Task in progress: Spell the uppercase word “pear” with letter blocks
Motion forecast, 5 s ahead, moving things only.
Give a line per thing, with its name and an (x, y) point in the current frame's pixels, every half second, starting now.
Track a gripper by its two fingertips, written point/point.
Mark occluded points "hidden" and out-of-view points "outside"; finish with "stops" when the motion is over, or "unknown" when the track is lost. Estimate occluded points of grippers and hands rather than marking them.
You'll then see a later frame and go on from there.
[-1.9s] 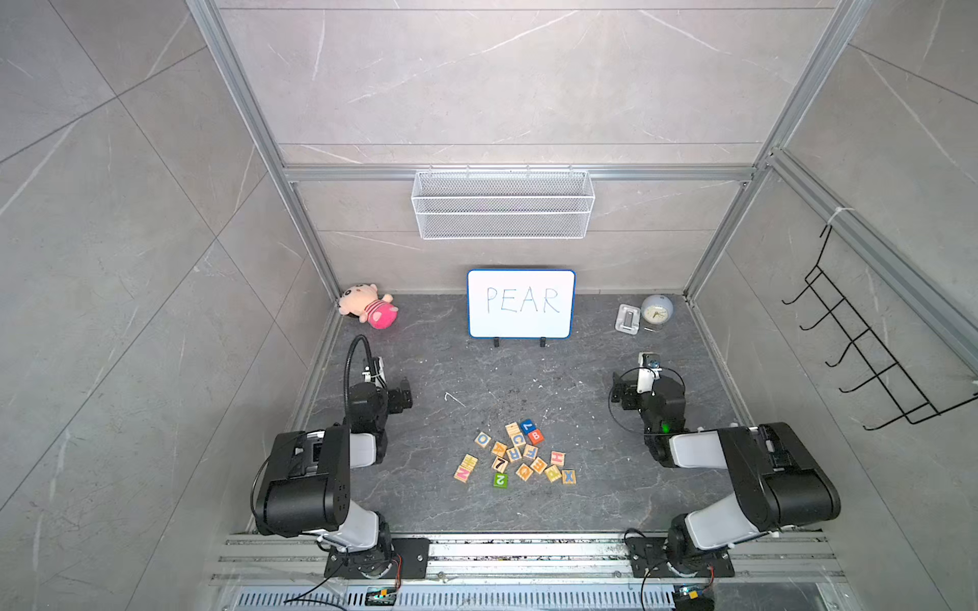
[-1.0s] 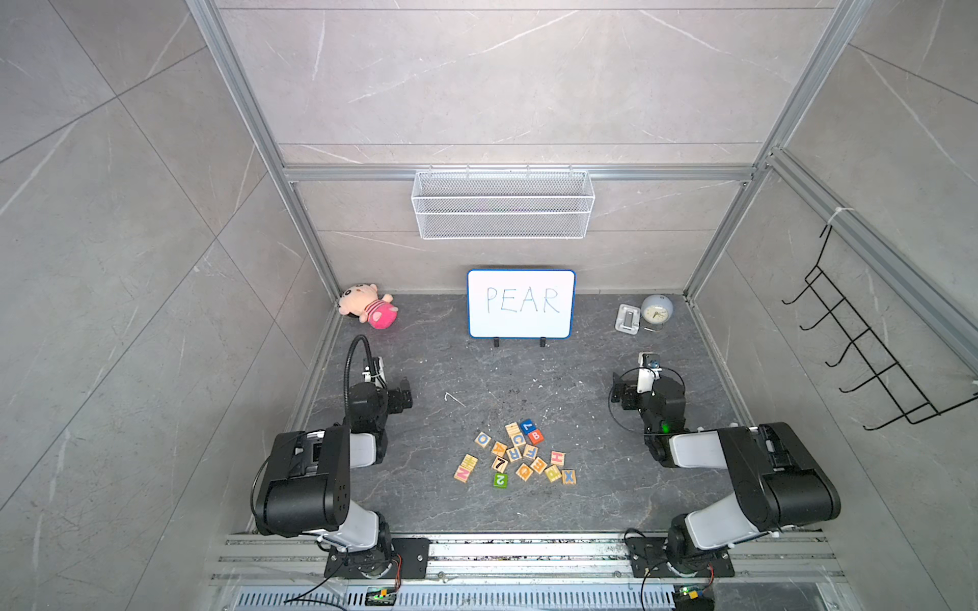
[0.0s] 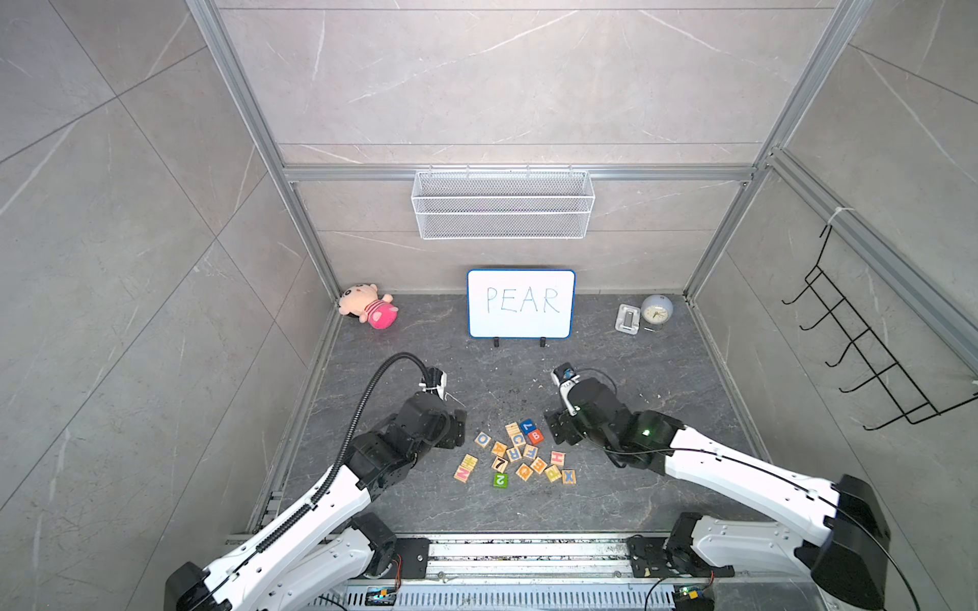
robot's left gripper: (431, 409)/(464, 412) (463, 446)/(493, 454) (478, 437)/(508, 446) (514, 440)/(535, 450) (516, 445)/(537, 455) (507, 437)/(526, 446) (505, 430)/(522, 437) (462, 422)/(488, 428) (455, 439)/(481, 444) (459, 441)/(487, 447) (457, 432)/(488, 437)
robot's right gripper: (547, 413)/(579, 394) (549, 411)/(584, 406) (550, 401)/(586, 395) (573, 397)/(612, 396) (576, 405)/(614, 405) (575, 404)/(613, 403) (567, 411)/(600, 403) (545, 441)/(571, 419) (546, 455)/(568, 438) (548, 456)/(572, 437) (546, 445)/(572, 425)

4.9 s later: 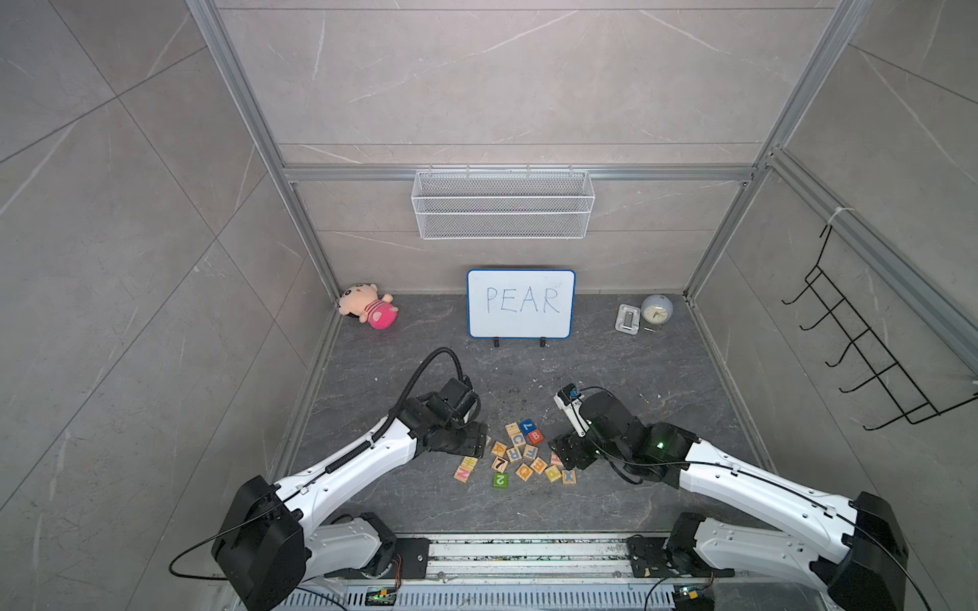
robot's left gripper: (453, 441)/(484, 445) (488, 419)/(515, 432) (512, 435)/(533, 451) (503, 423)/(524, 437) (497, 422)/(519, 434) (501, 425)/(523, 438) (514, 435)/(535, 451) (527, 436)/(548, 454) (535, 422)/(558, 442) (495, 391)/(524, 403) (455, 375)/(485, 382)
robot's right gripper: (550, 445)/(576, 426) (542, 440)/(568, 423) (559, 436)/(585, 425) (562, 433)/(589, 423) (561, 435)/(585, 423) (559, 438)/(584, 423) (564, 437)/(593, 423) (570, 432)/(602, 421) (578, 428)/(611, 422) (563, 418)/(593, 405) (520, 376)/(547, 366)

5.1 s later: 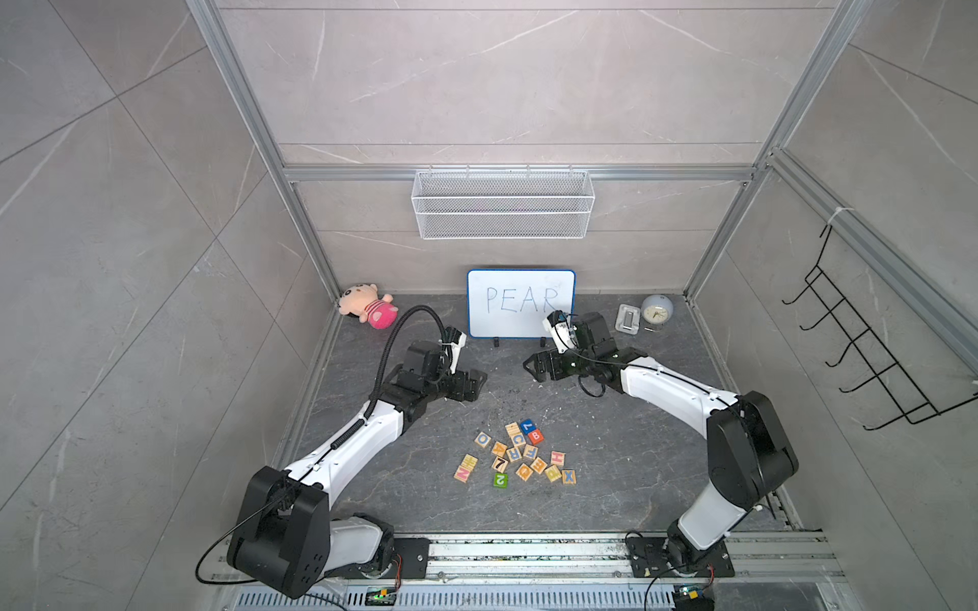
robot's left gripper: (455, 369)/(485, 377) (496, 361)/(520, 375) (547, 464)/(561, 485) (545, 472)/(558, 494) (555, 463)/(567, 484) (548, 463)/(560, 483) (547, 460)/(560, 480) (553, 460)/(565, 479) (545, 464)/(557, 485) stops
robot's right gripper: (523, 366)/(551, 358) (546, 373)/(574, 370) (571, 398)/(599, 395) (582, 448)/(611, 443) (601, 446)/(633, 445) (605, 438)/(639, 438) (603, 430)/(637, 429) (601, 424)/(636, 422) (601, 424)/(636, 421) (603, 423)/(639, 419) (608, 422)/(644, 417)

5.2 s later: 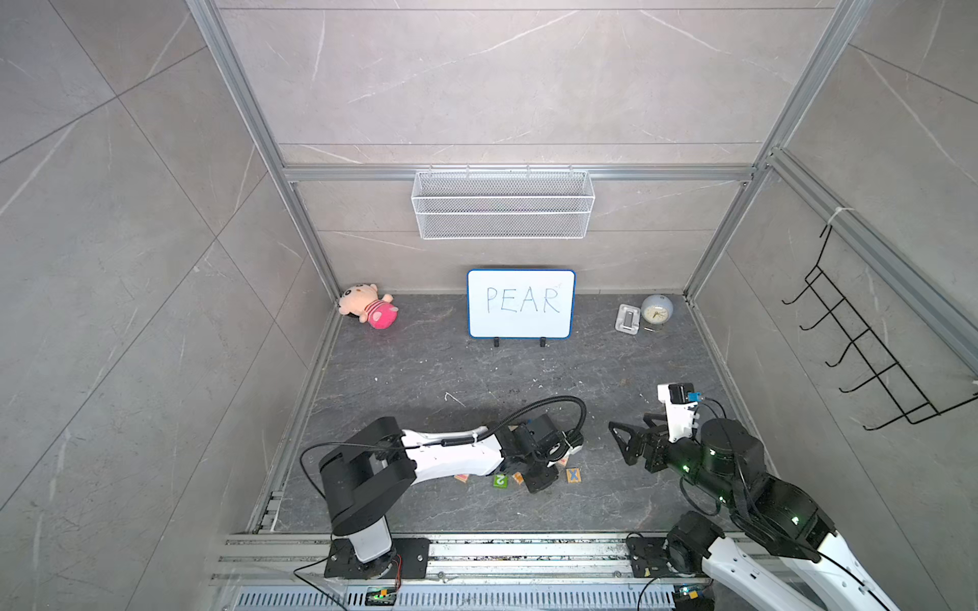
robot's left gripper: (546, 467)/(552, 478) (509, 388)/(514, 399) (487, 382)/(490, 392) (487, 378)/(494, 405) (474, 359)/(504, 372) (480, 372)/(504, 373) (473, 388)/(496, 387) (478, 392)/(497, 391) (483, 389)/(495, 390) (478, 385)/(485, 392) (487, 380)/(489, 390)
robot's right gripper: (609, 424)/(642, 416) (565, 437)/(584, 414) (537, 424)/(563, 411) (532, 406)/(560, 395) (533, 402)/(562, 391) (537, 400)/(566, 390) stops

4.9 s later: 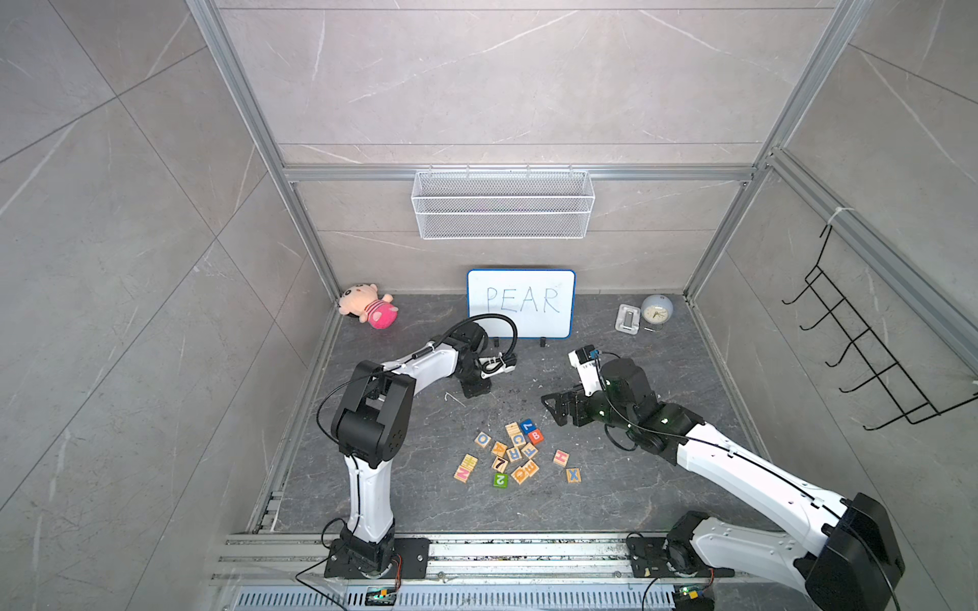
robot's left gripper: (485, 383)/(488, 392) (490, 383)/(491, 393) (492, 375)/(492, 394) (494, 359)/(498, 384) (482, 335)/(506, 367) (484, 400)/(510, 425) (481, 436)/(505, 458) (478, 444)/(502, 465) stops
robot's right gripper: (542, 399)/(573, 389) (543, 399)/(574, 389) (545, 400)/(577, 390) (546, 401)/(577, 392) (550, 411)/(579, 399) (540, 457)/(559, 442) (527, 467)/(548, 454) (526, 470)/(545, 458) (525, 471)/(544, 458) (525, 470)/(544, 458) (534, 470)/(553, 458)

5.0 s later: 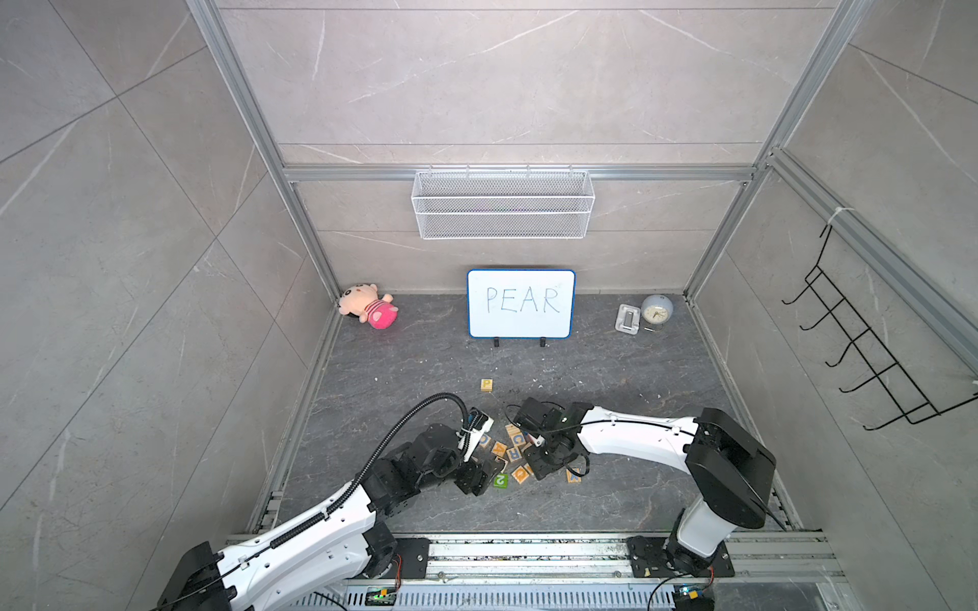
robot's left gripper: (479, 444)/(503, 466) (479, 444)/(503, 465) (480, 442)/(504, 464) (480, 441)/(504, 464) (483, 438)/(506, 461) (460, 396)/(491, 411) (452, 378)/(481, 386) (460, 378)/(487, 386) (463, 374)/(490, 384) (461, 381)/(488, 392) (461, 385)/(488, 397)
robot's right gripper: (534, 470)/(553, 458) (528, 475)/(547, 462) (530, 469)/(550, 457) (527, 469)/(545, 458) (529, 460)/(539, 455) (505, 388)/(516, 386) (498, 378)/(508, 377) (500, 382)/(514, 381) (495, 380)/(520, 371) (506, 380)/(519, 357) (507, 391)/(514, 367)

